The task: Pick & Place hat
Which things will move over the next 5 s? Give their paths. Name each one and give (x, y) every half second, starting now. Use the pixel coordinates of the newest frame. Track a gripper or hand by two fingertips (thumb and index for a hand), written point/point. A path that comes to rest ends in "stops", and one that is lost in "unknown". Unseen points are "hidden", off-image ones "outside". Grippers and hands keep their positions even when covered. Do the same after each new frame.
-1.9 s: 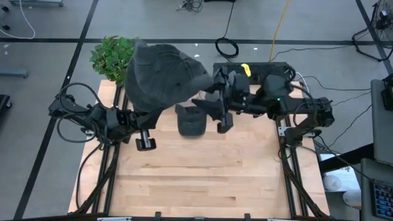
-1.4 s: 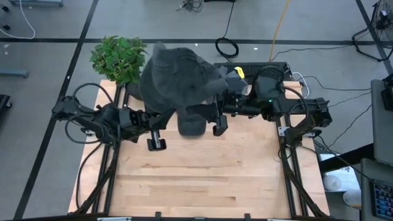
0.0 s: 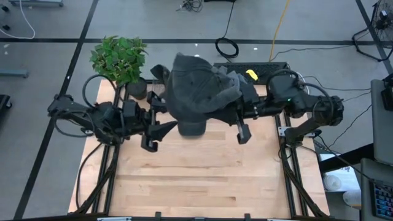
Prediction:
dark gray baseball cap: (201, 89) (210, 119) (208, 138) (203, 154) (200, 167) (200, 167) (201, 168) (201, 165) (199, 150) (186, 133) (188, 101)
robot's left gripper: (178, 106)/(177, 123) (170, 110)/(167, 126) (173, 127)/(167, 139) (176, 134)/(168, 143) (188, 144)/(180, 151) (194, 158)/(186, 165) (192, 160)/(191, 161) (193, 159)/(193, 159) (188, 148)/(188, 148) (192, 124)/(192, 124) (196, 88)/(196, 88)
robot's right gripper: (205, 112)/(205, 112) (219, 128)/(219, 128) (234, 163)/(234, 163) (223, 170)/(223, 170) (219, 172)/(219, 172) (220, 172)/(220, 172) (221, 173)/(221, 173) (221, 170)/(219, 169) (225, 145)/(222, 140) (218, 132)/(219, 125) (205, 133)/(205, 127)

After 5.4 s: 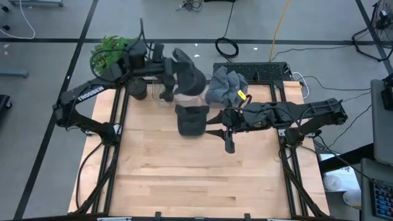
dark gray baseball cap: (189, 75) (182, 63) (175, 64) (173, 77) (172, 83) (173, 84) (182, 83) (175, 85) stops
robot's left gripper: (189, 65)/(189, 65) (182, 50)/(182, 50) (178, 51)/(178, 51) (183, 66)/(183, 66) (178, 72)/(178, 72) (178, 76)/(178, 76) (184, 70)/(184, 70) (176, 76)/(176, 76) (176, 75)/(176, 76) (171, 76)/(176, 78) (168, 73)/(178, 75)

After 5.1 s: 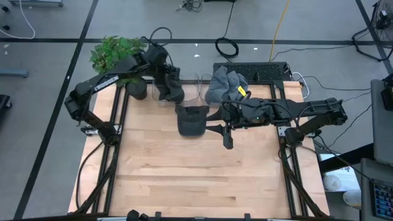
robot's left gripper: (166, 71)/(177, 73) (176, 70)/(183, 73) (181, 85)/(185, 89) (180, 120)/(182, 126) (170, 144)/(171, 152) (154, 160)/(156, 170) (148, 158)/(152, 169) (145, 155)/(149, 166) stops
robot's right gripper: (204, 127)/(204, 120) (204, 127)/(204, 120) (204, 128)/(204, 122) (204, 129)/(204, 122) (199, 149)/(198, 138) (191, 150)/(191, 140) (190, 152)/(190, 143) (194, 143)/(194, 135) (194, 133)/(195, 125) (195, 125)/(196, 122) (195, 129)/(195, 129)

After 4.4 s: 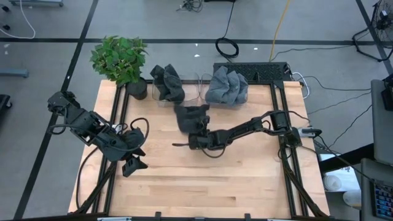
dark gray baseball cap: (192, 118) (192, 118) (195, 115) (205, 101) (208, 101) (211, 100) (214, 109) (208, 110) (202, 105) (199, 105) (198, 106)
robot's left gripper: (145, 156)/(147, 168) (145, 156)/(148, 167) (149, 150)/(154, 159) (163, 139)/(168, 146) (172, 129)/(177, 133) (178, 118)/(182, 120) (186, 98)/(181, 94) (188, 95)/(183, 90) (195, 101)/(190, 95) (200, 106)/(196, 100) (194, 105)/(193, 105)
robot's right gripper: (195, 126)/(196, 121) (195, 129)/(195, 128) (204, 117)/(204, 117) (223, 101)/(223, 101) (231, 94)/(231, 94) (234, 103)/(234, 103) (241, 113)/(241, 113) (237, 113)/(237, 113) (228, 108)/(228, 108) (224, 108)/(224, 108) (224, 106)/(224, 106)

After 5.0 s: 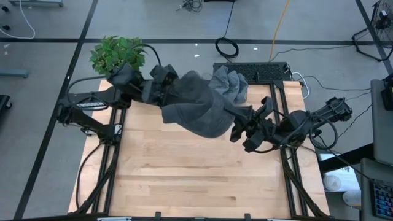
dark gray baseball cap: (198, 106) (193, 103) (189, 100) (184, 98) (180, 79) (183, 79) (185, 82) (185, 82) (185, 82) (186, 82) (186, 78)
robot's left gripper: (194, 105)/(193, 105) (187, 94)/(187, 94) (184, 90)/(184, 90) (179, 86)/(179, 86) (183, 68)/(183, 68) (187, 68)/(187, 68) stops
robot's right gripper: (224, 106)/(224, 106) (222, 113)/(222, 113) (221, 114)/(221, 113) (251, 125)/(251, 119) (285, 135)/(281, 129) (290, 142)/(286, 137) (281, 151)/(277, 147) (266, 158)/(263, 154) (262, 161)/(258, 157) (253, 158)/(251, 154) (246, 131)/(247, 127)

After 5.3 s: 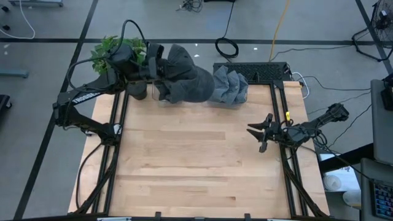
dark gray baseball cap: (187, 76) (184, 67) (184, 64) (185, 66) (182, 69) (182, 75) (182, 80) (183, 83) stops
human hand: outside outside outside outside outside (179, 220)/(172, 211) (183, 220)/(177, 205) (183, 219)/(180, 200) (180, 217)/(179, 198) (172, 219)/(170, 205) (164, 220)/(161, 213)
robot's left gripper: (190, 68)/(190, 68) (188, 67)/(188, 68) (190, 65)/(190, 65) (195, 56)/(195, 56) (191, 63)/(191, 63) (192, 72)/(192, 72) (188, 78)/(188, 78) (191, 79)/(191, 79) (189, 86)/(189, 87) (187, 81)/(191, 85) (185, 71)/(191, 79)

